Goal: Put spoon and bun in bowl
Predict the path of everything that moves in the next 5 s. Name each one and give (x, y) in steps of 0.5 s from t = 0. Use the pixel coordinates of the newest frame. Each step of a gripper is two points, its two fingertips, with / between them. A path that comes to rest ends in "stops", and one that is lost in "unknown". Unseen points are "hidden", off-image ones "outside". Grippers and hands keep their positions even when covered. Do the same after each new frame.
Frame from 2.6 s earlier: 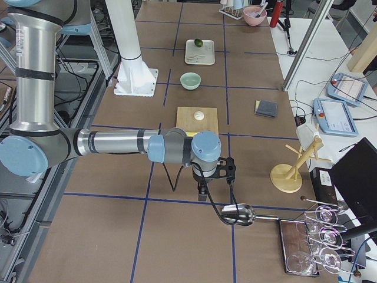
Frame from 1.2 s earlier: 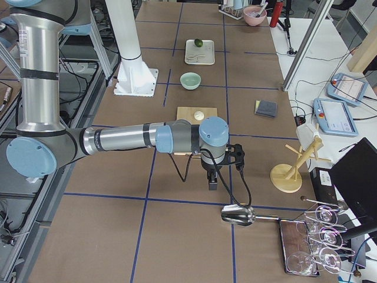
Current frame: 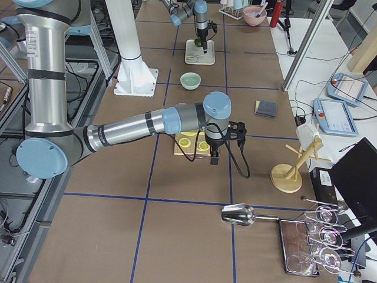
white spoon: (196, 57) (196, 57) (196, 57) (196, 57) (196, 57) (201, 54) (207, 51) (213, 48) (213, 52) (212, 57) (211, 62)
left gripper (near arm): (214, 165)/(214, 162) (216, 154)/(216, 151) (218, 144)/(218, 141) (219, 133)/(219, 130) (220, 128)/(220, 125) (215, 125)/(214, 122) (209, 122)/(209, 119) (204, 119)/(203, 116) (202, 118)/(202, 115) (201, 117)/(200, 114) (199, 116)/(199, 113)
right gripper (far arm): (205, 54)/(205, 51) (204, 56)/(204, 53) (203, 58)/(203, 55) (201, 60)/(201, 57) (200, 58)/(200, 56) (206, 55)/(206, 53) (211, 52)/(211, 50) (217, 49)/(217, 47) (217, 53)/(217, 52) (216, 58)/(216, 56) (216, 63)/(216, 61)

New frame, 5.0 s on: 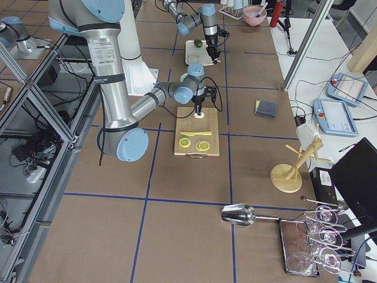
white round bun: (199, 116) (202, 113) (204, 109) (205, 100) (205, 91) (202, 86) (196, 83) (189, 81) stops
white spoon: (211, 62) hidden hidden hidden (197, 79) stops
left gripper (near arm): (199, 116)/(199, 113) (202, 113)/(202, 110) (204, 109)/(204, 107) (204, 100)/(204, 98) (205, 92)/(205, 89) (202, 86)/(202, 83) (196, 81)/(196, 79) (191, 77)/(191, 75) (195, 80)/(195, 77) (204, 96)/(205, 93) (214, 121)/(216, 118)
right gripper (far arm): (216, 63)/(216, 61) (212, 66)/(212, 65) (209, 69)/(209, 67) (210, 63)/(210, 61) (212, 57)/(212, 55) (216, 47)/(216, 44) (220, 33)/(220, 31) (225, 20)/(225, 18) outside outside outside

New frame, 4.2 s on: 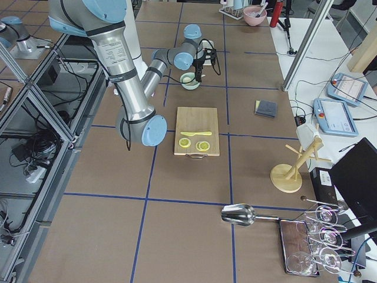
left gripper (near arm): (199, 83)/(199, 80) (209, 107)/(209, 104) (219, 131)/(220, 128) (225, 161)/(227, 158) (222, 198)/(223, 195) (214, 211)/(215, 207) stops

